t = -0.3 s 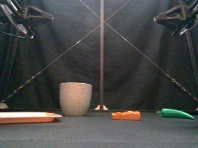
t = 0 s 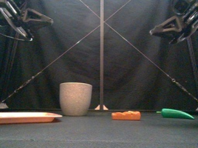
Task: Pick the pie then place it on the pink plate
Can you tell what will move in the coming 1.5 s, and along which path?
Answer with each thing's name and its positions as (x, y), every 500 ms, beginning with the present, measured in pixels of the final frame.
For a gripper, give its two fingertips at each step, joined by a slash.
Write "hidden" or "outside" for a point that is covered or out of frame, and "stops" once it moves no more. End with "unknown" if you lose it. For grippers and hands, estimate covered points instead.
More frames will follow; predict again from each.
right gripper: (150, 32)/(151, 34) (143, 53)/(144, 55) (142, 58)/(142, 67) (129, 89)/(134, 87)

